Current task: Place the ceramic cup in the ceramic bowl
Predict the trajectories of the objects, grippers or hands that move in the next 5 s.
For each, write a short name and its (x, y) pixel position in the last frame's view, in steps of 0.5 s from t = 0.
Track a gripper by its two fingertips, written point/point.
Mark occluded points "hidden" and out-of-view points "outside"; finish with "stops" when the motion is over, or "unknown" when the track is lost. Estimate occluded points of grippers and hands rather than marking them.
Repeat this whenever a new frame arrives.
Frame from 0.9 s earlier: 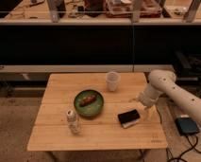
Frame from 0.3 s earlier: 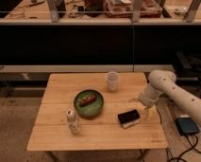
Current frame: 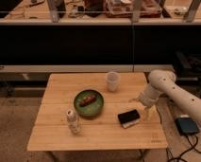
white cup: (112, 81) (112, 81) (112, 81) (112, 81) (112, 81) (112, 81) (112, 81) (112, 82) (110, 82) (108, 83) (102, 92)
robot's right gripper: (145, 119)/(129, 103) (145, 119)/(129, 103) (145, 118)/(129, 103) (140, 107)/(125, 91) (133, 96)/(119, 80) (125, 92)/(111, 78) (122, 90)/(109, 77) (118, 89)/(110, 82) (114, 86)/(113, 85) (114, 86)/(113, 86) (109, 95)/(108, 94)

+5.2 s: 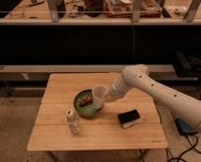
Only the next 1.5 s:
white cup: (100, 96) (95, 101) (93, 102) (93, 102)
robot's right gripper: (106, 100)/(105, 99) (103, 105)/(99, 103) (107, 109)/(92, 101) (107, 109)/(90, 99)

